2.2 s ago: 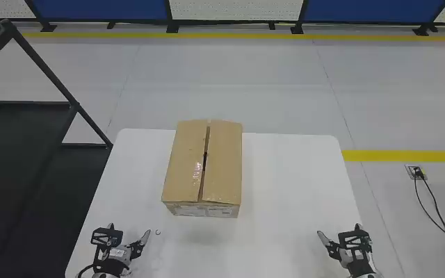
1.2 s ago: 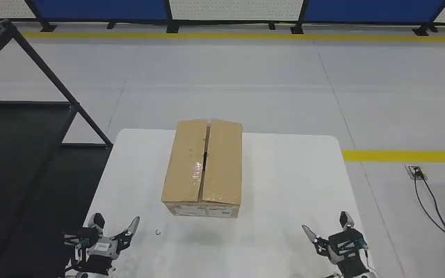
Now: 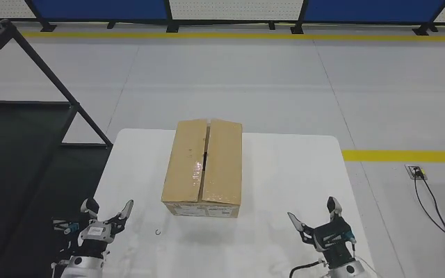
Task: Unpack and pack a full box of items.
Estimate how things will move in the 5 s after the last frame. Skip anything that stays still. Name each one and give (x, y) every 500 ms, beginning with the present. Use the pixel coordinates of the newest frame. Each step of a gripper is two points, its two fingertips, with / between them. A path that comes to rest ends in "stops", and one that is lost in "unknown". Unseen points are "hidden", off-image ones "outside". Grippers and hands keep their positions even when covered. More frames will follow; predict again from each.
brown cardboard box: (204, 169) (204, 169) (204, 169) (207, 169) (212, 169) (219, 170) (220, 170) (220, 170) (220, 170) (220, 172) (220, 176)
robot's left gripper: (88, 201)/(134, 202) (93, 194)/(137, 193) (115, 189)/(157, 194) (125, 186)/(166, 194) (144, 186)/(183, 201) (165, 185)/(203, 207) (131, 179)/(172, 190) (117, 179)/(158, 186) (117, 180)/(158, 187) (114, 179)/(154, 185) (98, 178)/(139, 180)
robot's right gripper: (285, 215)/(333, 197) (280, 210)/(327, 193) (275, 203)/(321, 190) (270, 204)/(316, 188) (267, 206)/(312, 187) (260, 216)/(304, 191) (244, 218)/(279, 186) (241, 215)/(271, 184) (238, 200)/(264, 173) (240, 189)/(256, 171) (246, 179)/(247, 178)

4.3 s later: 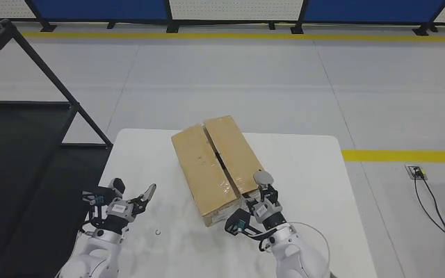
brown cardboard box: (220, 170) (220, 174) (220, 178) (221, 183) (224, 192) (220, 200) (223, 201) (227, 203) (231, 205) (234, 206) (235, 206)
robot's left gripper: (116, 180)/(157, 186) (106, 179)/(147, 183) (87, 178)/(129, 177) (87, 178)/(129, 176) (94, 176)/(135, 178) (108, 174)/(148, 179) (121, 165)/(159, 175) (136, 165)/(171, 180) (146, 170)/(181, 188) (149, 170)/(184, 188) (150, 171)/(184, 188)
robot's right gripper: (239, 194)/(261, 169) (243, 181)/(248, 176) (246, 183)/(246, 183) (256, 191)/(257, 190) (259, 201)/(259, 201) (259, 205)/(259, 204) (262, 234)/(291, 200) (262, 274)/(289, 229) (260, 274)/(293, 231) (265, 267)/(301, 229) outside/(287, 242)

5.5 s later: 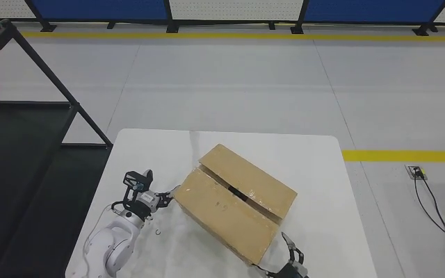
brown cardboard box: (234, 203) (236, 197) (238, 191) (239, 186) (240, 185) stops
robot's left gripper: (148, 171)/(182, 188) (149, 171)/(183, 188) (152, 172)/(186, 190) (155, 175)/(189, 193) (154, 174)/(189, 193) (126, 160)/(164, 179) (128, 153)/(164, 174) (138, 142)/(168, 166) (164, 132)/(185, 157) (174, 128)/(195, 154) (166, 121)/(193, 144)
robot's right gripper: (251, 268)/(284, 232) (251, 257)/(287, 223) (255, 241)/(293, 213) (259, 226)/(299, 203) (264, 222)/(307, 201) (274, 237)/(322, 212) (271, 248)/(317, 219) (271, 249)/(317, 219) (275, 255)/(325, 228) (276, 261)/(328, 236) (275, 262)/(328, 237)

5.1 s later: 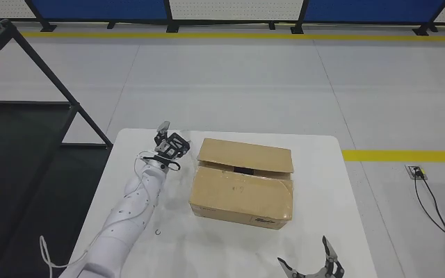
robot's left gripper: (163, 120)/(191, 143) (143, 119)/(177, 135) (121, 128)/(161, 137) (98, 141)/(143, 145) (89, 156)/(134, 158) (90, 164)/(131, 166) (89, 173)/(130, 176) (87, 180)/(128, 183) (84, 176)/(124, 180) (72, 177)/(113, 181) (66, 178)/(109, 178)
robot's right gripper: (275, 262)/(328, 237) (274, 260)/(325, 233) (272, 257)/(322, 228) (270, 255)/(318, 224) (267, 254)/(313, 222) (265, 254)/(309, 220) (265, 253)/(309, 219) (262, 251)/(304, 215) stops

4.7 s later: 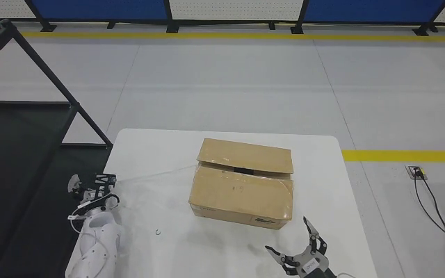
robot's left gripper: (67, 178)/(109, 181) (68, 178)/(113, 177) (106, 177)/(148, 191) (128, 181)/(167, 203) (154, 175)/(190, 201) (159, 174)/(194, 199) (143, 174)/(183, 198) (96, 182)/(148, 198) (84, 185)/(138, 198) (90, 182)/(140, 196) (85, 186)/(133, 200)
robot's right gripper: (264, 250)/(307, 216) (264, 249)/(307, 215) (268, 246)/(311, 210) (270, 248)/(312, 211) (272, 248)/(315, 211) (274, 247)/(316, 211) (272, 249)/(311, 211) (279, 243)/(309, 198) (287, 232)/(308, 189) (301, 206)/(310, 179) (301, 196)/(300, 181)

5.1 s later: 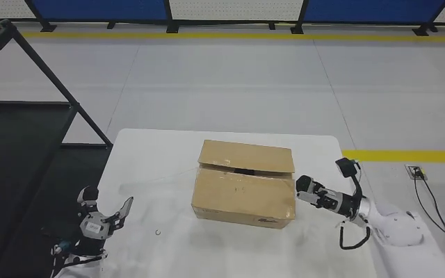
brown cardboard box: (245, 184) (239, 184) (238, 186) (235, 196) (235, 197) (235, 197) (235, 197) (236, 198) (238, 199) stops
robot's left gripper: (86, 186)/(134, 200) (86, 187)/(134, 200) (99, 182)/(146, 200) (122, 182)/(165, 211) (142, 188)/(178, 220) (157, 189)/(187, 223) (170, 193)/(196, 231) (178, 194)/(201, 233) (185, 199)/(206, 241) (175, 194)/(201, 232) (173, 192)/(200, 229)
robot's right gripper: (299, 196)/(298, 181) (293, 204)/(288, 181) (295, 246)/(283, 204) (293, 277)/(280, 227) (293, 277)/(282, 229) (295, 274)/(283, 226) (298, 265)/(288, 220) (298, 260)/(290, 217) (298, 259)/(290, 216) (310, 243)/(294, 208) (303, 211)/(289, 193)

